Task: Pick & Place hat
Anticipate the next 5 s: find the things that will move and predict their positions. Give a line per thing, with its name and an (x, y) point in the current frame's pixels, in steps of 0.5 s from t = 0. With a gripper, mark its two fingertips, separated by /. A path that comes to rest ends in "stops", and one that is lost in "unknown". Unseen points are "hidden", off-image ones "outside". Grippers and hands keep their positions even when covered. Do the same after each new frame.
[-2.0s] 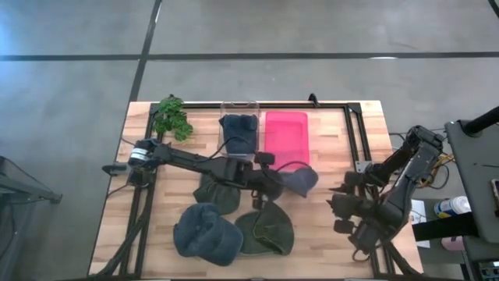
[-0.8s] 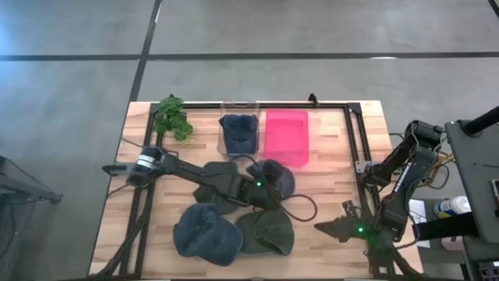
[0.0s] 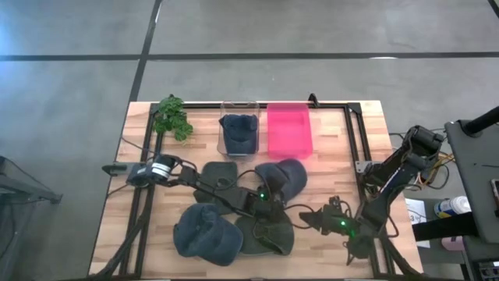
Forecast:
navy blue cap: (281, 181) (274, 189) (266, 196) (260, 202) (260, 202) (260, 202) (260, 202) (260, 202) (263, 201) (267, 200) (270, 199)
robot's left gripper: (278, 181)/(278, 181) (278, 183)/(278, 184) (276, 188)/(275, 193) (269, 202)/(269, 210) (231, 199)/(234, 206) (218, 199)/(226, 199) (235, 206)/(238, 203) (236, 197)/(239, 192) (244, 199)/(247, 194) (249, 193)/(252, 191) (255, 188)/(256, 187)
robot's right gripper: (299, 213)/(300, 216) (305, 217)/(307, 216) (311, 208)/(314, 207) (311, 211)/(315, 209) (303, 207)/(307, 205) (302, 209)/(306, 206) (302, 209)/(306, 206) (302, 207)/(306, 205) (302, 207)/(306, 205) (305, 207)/(308, 204) (311, 201)/(313, 198)

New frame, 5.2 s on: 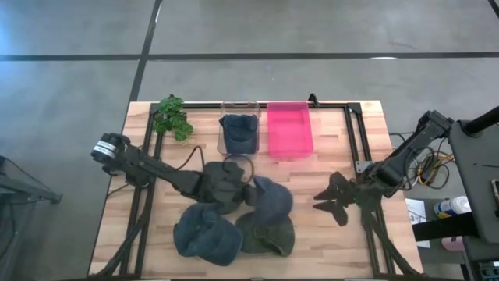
navy blue cap: (271, 199) (264, 185) (264, 185) (264, 186) (261, 180) (258, 171) (257, 169) (257, 167) (259, 164) (254, 151) (240, 131)
robot's left gripper: (265, 191)/(265, 191) (274, 192)/(275, 193) (271, 200)/(271, 201) (269, 189)/(269, 190) (259, 171)/(259, 172) (257, 164)/(257, 165) (254, 163)/(254, 164) (257, 162)/(257, 164) (247, 145)/(247, 151) (226, 124)/(229, 133) (211, 127)/(215, 134)
robot's right gripper: (314, 207)/(314, 200) (311, 193)/(309, 183) (295, 198)/(291, 189) (274, 200)/(270, 191) (264, 177)/(263, 168) (258, 173)/(257, 165) (255, 175)/(254, 168) (257, 174)/(256, 167) (260, 161)/(260, 160) (256, 144)/(256, 144) (239, 121)/(239, 121)

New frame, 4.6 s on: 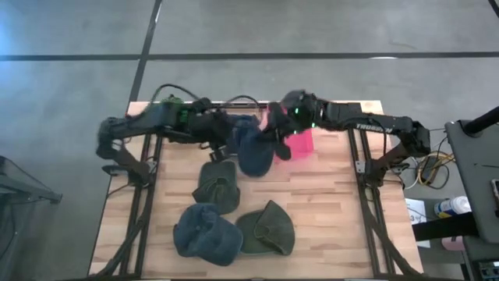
navy blue cap: (253, 148) (236, 127) (237, 131) (238, 130) (238, 130) (239, 130) (241, 130) (235, 131) stops
robot's left gripper: (223, 125)/(226, 133) (207, 128)/(211, 135) (204, 133)/(208, 139) (210, 123)/(214, 130) (209, 113)/(214, 119) (214, 106)/(218, 112) (222, 117)/(225, 123) (223, 117)/(226, 122) (218, 118)/(221, 123) (205, 109)/(209, 115) (205, 156)/(206, 161)
robot's right gripper: (256, 137)/(256, 137) (235, 117)/(235, 117) (240, 126)/(240, 126) (237, 119)/(237, 118) (242, 126)/(241, 119) (262, 116)/(263, 107) (258, 127)/(260, 119) (248, 129)/(250, 121) (243, 130)/(244, 123) (248, 124)/(248, 116) (257, 143)/(257, 135)

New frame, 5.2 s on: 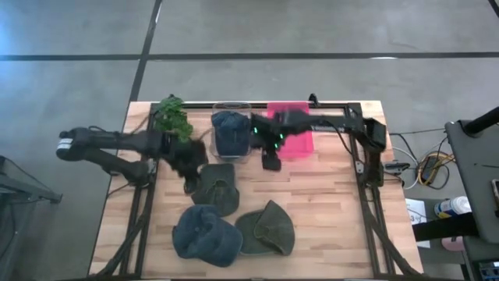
navy blue cap: (207, 237) (207, 237) (206, 237) (208, 239) (223, 233) (248, 183) (263, 200) (262, 205) (264, 199) (266, 193) (273, 185)
dark green cap: (267, 230) (267, 230) (267, 230) (267, 230) (271, 231) (276, 232) (276, 233) stops
robot's left gripper: (201, 179)/(202, 185) (181, 204)/(186, 209) (186, 213)/(191, 218) (189, 224)/(194, 229) (217, 233)/(217, 233) (246, 191)/(246, 191) (247, 225)/(247, 225) (242, 225)/(242, 226) (243, 222)/(243, 222) (244, 220)/(244, 221) (259, 198)/(260, 199)
robot's right gripper: (263, 161)/(263, 153) (275, 204)/(277, 195) (285, 227)/(288, 218) (285, 226)/(288, 217) (285, 223)/(287, 214) (303, 190)/(307, 182) (304, 202)/(308, 194) (290, 208)/(294, 200) (289, 212)/(288, 204) (287, 196)/(287, 196) (297, 184)/(297, 184)

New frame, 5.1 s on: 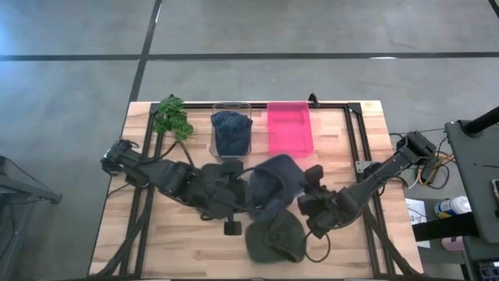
navy blue cap: (274, 186) (274, 184) (278, 194) (280, 198) (283, 201) (282, 200) (283, 200) (283, 201) (284, 201) (282, 194) (284, 199)
robot's left gripper: (258, 199)/(258, 200) (259, 207)/(259, 208) (274, 191)/(274, 192) (273, 207)/(273, 207) (274, 204)/(274, 205) (262, 206)/(262, 207) (276, 209)/(275, 210) (280, 188)/(280, 189) (275, 196)/(275, 197) (277, 215)/(277, 216) (274, 185)/(274, 186)
robot's right gripper: (299, 181)/(299, 181) (297, 182)/(297, 182) (296, 197)/(296, 197) (297, 197)/(296, 197) (299, 201)/(299, 201) (302, 200)/(302, 200) (300, 198)/(300, 197) (302, 206)/(302, 205) (306, 203)/(306, 202) (302, 194)/(302, 194) (301, 201)/(301, 201)

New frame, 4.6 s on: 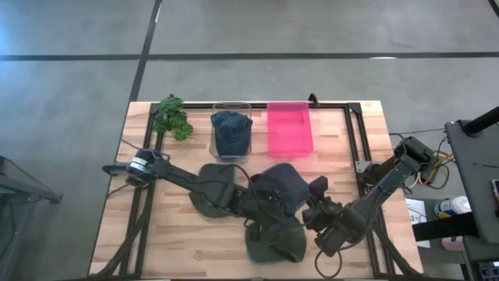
navy blue cap: (281, 193) (284, 201) (285, 204) (284, 209) (282, 214) (284, 207) (284, 200) (280, 196) stops
dark green cap: (276, 237) (276, 237) (276, 236) (275, 242) (274, 250) stops
robot's left gripper: (276, 215)/(276, 216) (275, 183)/(275, 184) (273, 202)/(273, 203) (274, 217)/(274, 217) (269, 219)/(269, 220) (263, 197)/(262, 197) (269, 179)/(269, 179) (268, 208)/(268, 208) (272, 212)/(272, 212) (264, 212)/(264, 212) (256, 212)/(256, 212)
robot's right gripper: (301, 193)/(301, 192) (303, 202)/(303, 202) (309, 202)/(309, 202) (308, 213)/(308, 213) (304, 211)/(303, 210) (302, 210)/(302, 210) (302, 203)/(302, 203) (302, 194)/(302, 194) (297, 198)/(297, 198) (306, 200)/(306, 200) (314, 198)/(313, 193)

